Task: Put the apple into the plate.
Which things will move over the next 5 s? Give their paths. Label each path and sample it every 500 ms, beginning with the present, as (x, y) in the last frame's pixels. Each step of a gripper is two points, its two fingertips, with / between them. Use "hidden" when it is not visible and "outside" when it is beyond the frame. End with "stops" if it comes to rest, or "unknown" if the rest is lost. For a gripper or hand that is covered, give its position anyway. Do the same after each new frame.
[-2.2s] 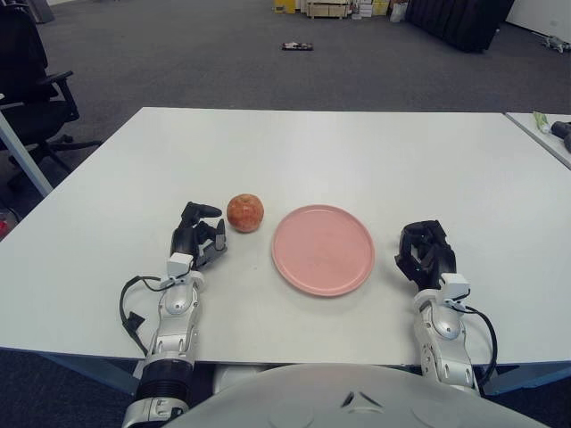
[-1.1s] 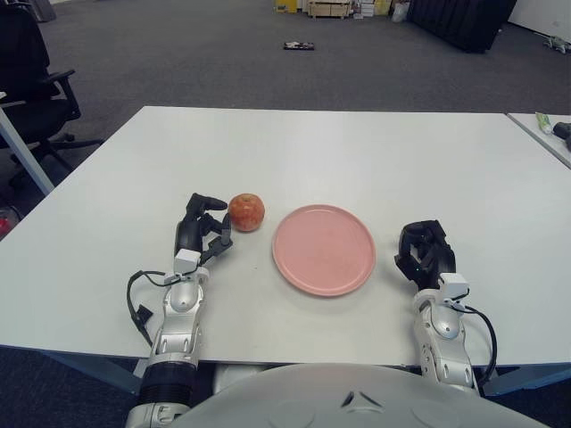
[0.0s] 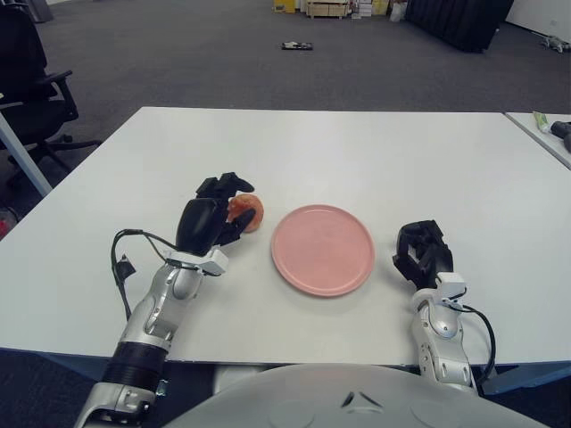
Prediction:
left gripper: (254, 210)/(254, 189) (265, 238)/(260, 176) (263, 242)/(257, 173) (260, 229)/(252, 164) (259, 224)/(250, 161) (261, 223)/(255, 167) (264, 224)/(266, 182) (266, 224)/(272, 191) stops
right gripper: (401, 235)/(403, 227) (401, 235)/(403, 227) (403, 235)/(406, 228) (403, 235)/(406, 229) (405, 236)/(408, 230) (406, 236)/(408, 230) (407, 236)/(410, 230) (409, 236)/(412, 229) stops

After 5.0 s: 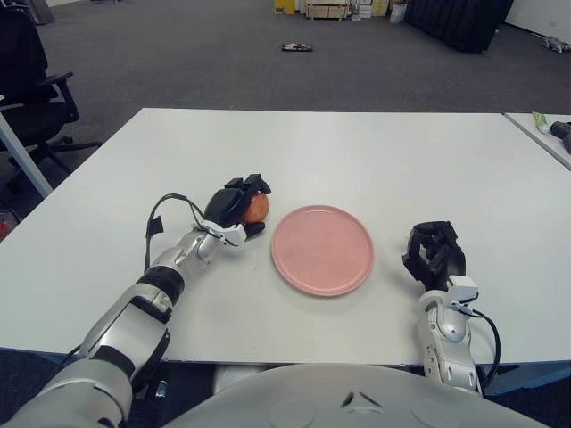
red apple: (252, 206) (255, 212) (259, 218) (280, 214) (298, 235) (314, 261) (323, 269) (326, 263) (328, 259) (328, 257) (328, 254)
pink plate: (323, 250) (323, 250) (323, 250) (323, 250) (323, 250) (323, 250) (328, 248) (337, 245) (343, 243) stops
left gripper: (265, 226)/(270, 193) (268, 234)/(275, 198) (270, 242)/(280, 203) (290, 243)/(305, 198) (301, 265)/(327, 223) (311, 294)/(344, 258) (317, 302)/(352, 270) (320, 295)/(355, 265) (322, 290)/(356, 261) (323, 289)/(356, 259) (326, 285)/(360, 247)

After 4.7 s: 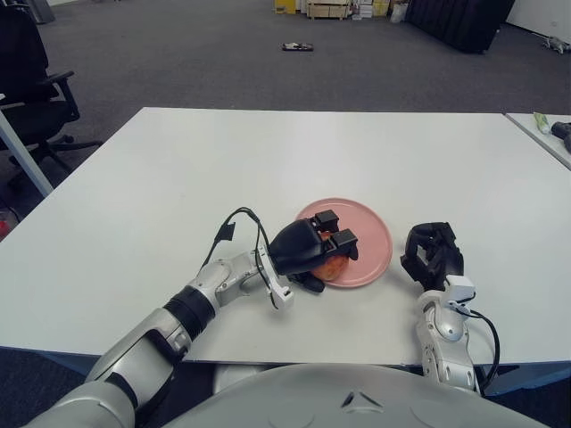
red apple: (328, 257) (327, 252) (324, 252) (323, 251) (320, 248) (320, 241) (328, 233) (337, 238) (337, 238) (328, 237) (322, 238)
left gripper: (323, 288)/(356, 259) (327, 284)/(362, 239) (328, 285)/(359, 212) (329, 284)/(354, 208) (324, 282)/(340, 203) (315, 276)/(318, 195) (303, 235)/(269, 168) (261, 208)/(226, 169) (233, 201)/(204, 176) (222, 202)/(214, 184) (224, 205)/(227, 190)

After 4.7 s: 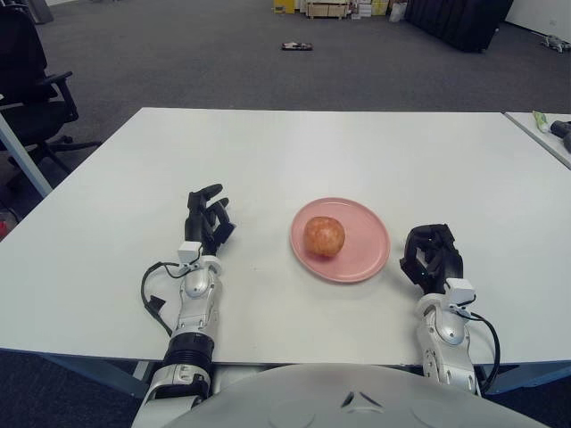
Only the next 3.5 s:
red apple: (324, 237) (321, 239) (319, 240) (317, 242) (316, 242) (305, 243) stops
pink plate: (341, 240) (340, 240) (339, 240) (338, 240) (332, 240) (327, 241) stops
left gripper: (219, 203)/(222, 186) (227, 207)/(230, 193) (235, 210)/(237, 199) (244, 213)/(244, 206) stops
right gripper: (410, 237)/(413, 230) (402, 234)/(404, 228) (395, 231)/(395, 225) (388, 228)/(386, 223) (379, 225)/(378, 220) (374, 223)/(373, 218) stops

